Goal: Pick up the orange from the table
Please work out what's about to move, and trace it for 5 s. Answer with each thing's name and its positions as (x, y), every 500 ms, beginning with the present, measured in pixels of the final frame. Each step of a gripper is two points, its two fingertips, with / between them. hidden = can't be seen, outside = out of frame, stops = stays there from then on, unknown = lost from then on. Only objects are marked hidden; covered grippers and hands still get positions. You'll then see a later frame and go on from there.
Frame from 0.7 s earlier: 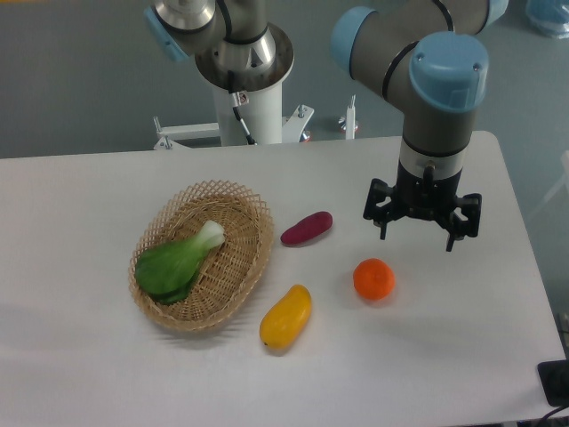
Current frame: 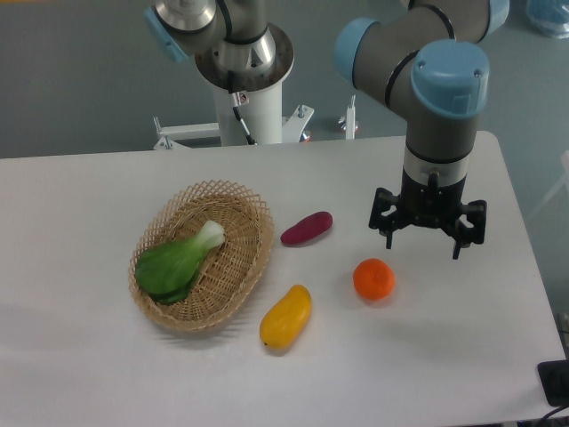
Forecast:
orange: (373, 279) (373, 279) (373, 279) (373, 279) (373, 279) (373, 279) (373, 279) (375, 280) (377, 280) (382, 282) (409, 285)
gripper: (454, 252)/(393, 243) (438, 269)/(381, 261) (421, 288)/(369, 277) (412, 291)/(362, 284) (401, 281)/(354, 274) (407, 284)/(359, 278) (397, 285)/(350, 278) (399, 286)/(352, 280) (398, 285)/(356, 280) (398, 286)/(359, 281) (434, 291)/(391, 287)

